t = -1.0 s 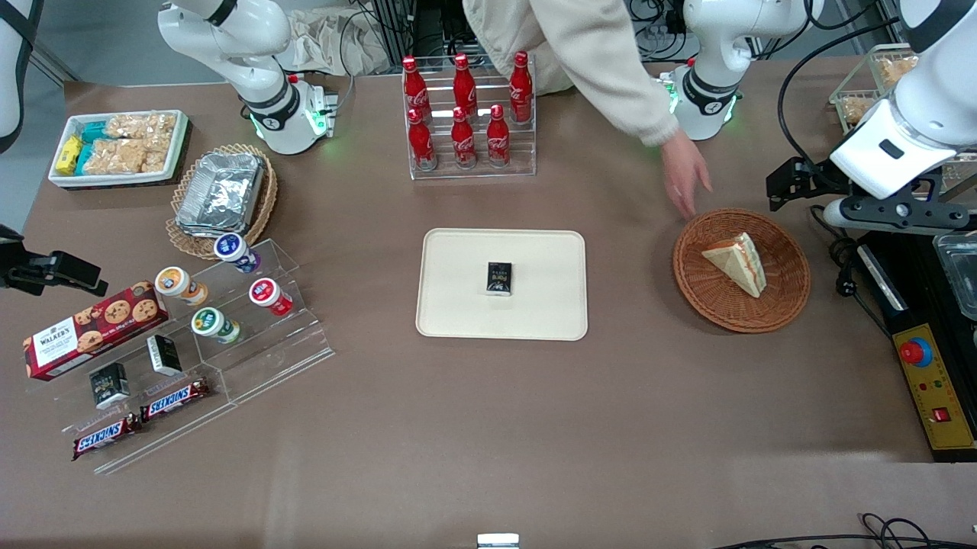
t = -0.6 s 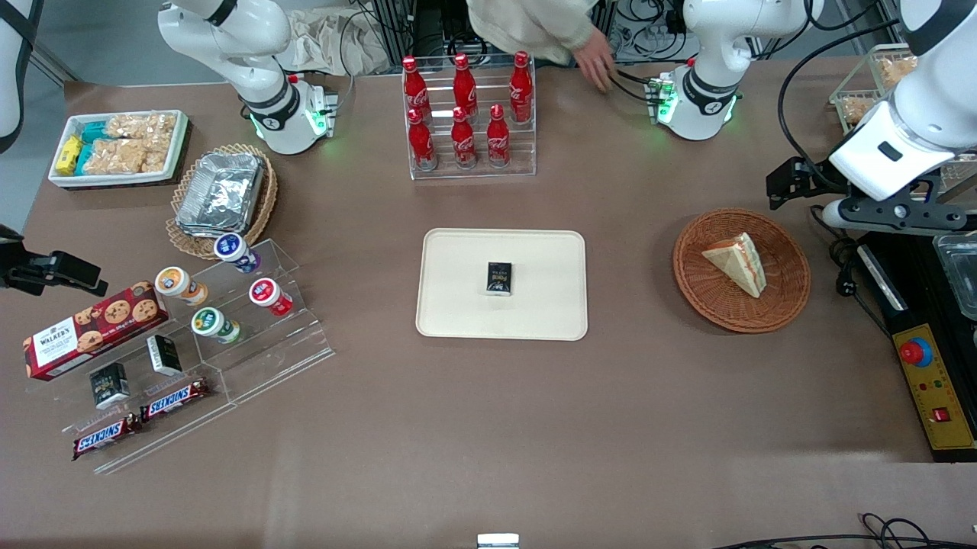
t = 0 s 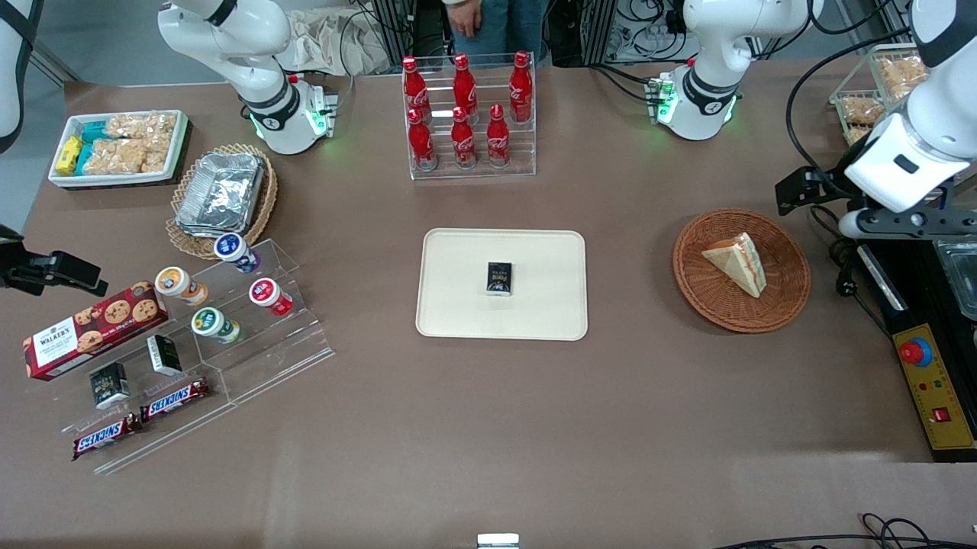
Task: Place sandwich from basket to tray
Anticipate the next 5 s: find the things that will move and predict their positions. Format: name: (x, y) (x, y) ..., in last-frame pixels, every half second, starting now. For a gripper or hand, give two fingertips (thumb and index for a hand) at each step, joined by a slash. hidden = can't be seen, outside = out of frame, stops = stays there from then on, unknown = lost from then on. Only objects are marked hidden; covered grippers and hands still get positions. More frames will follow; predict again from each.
triangular sandwich: (737, 264) (737, 264) (737, 264) (737, 264) (737, 264) (737, 264) (737, 264) (738, 264) (757, 259) (698, 260) (639, 260)
human hand: (478, 26)/(470, 37) (403, 39)/(395, 51) (406, 37)/(398, 48) (481, 33)/(474, 45) (492, 21)/(485, 34) stops
gripper: (780, 210)/(842, 211) (783, 221)/(836, 200) (788, 227)/(833, 192) (773, 229)/(807, 193) (752, 235)/(781, 202) (738, 244)/(762, 213) (729, 255)/(750, 226) (728, 263)/(742, 243) (747, 253)/(757, 241) (736, 214)/(747, 209) (637, 203)/(650, 203)

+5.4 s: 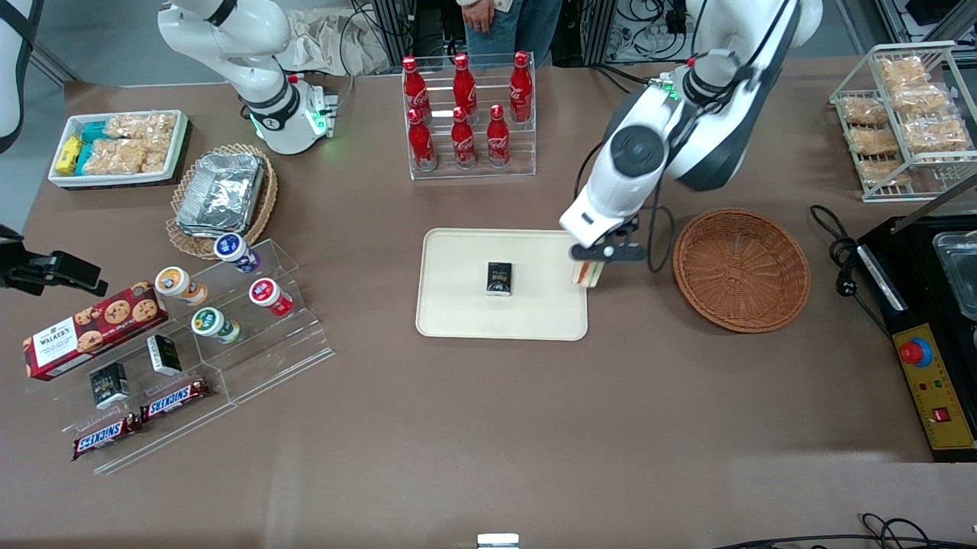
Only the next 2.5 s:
triangular sandwich: (591, 261) (575, 271) (566, 279) stops
gripper: (587, 236)/(598, 236) (562, 256)/(572, 255) (563, 260)/(572, 260) (557, 272)/(589, 272) (598, 261)/(651, 257) (713, 223)/(775, 224)

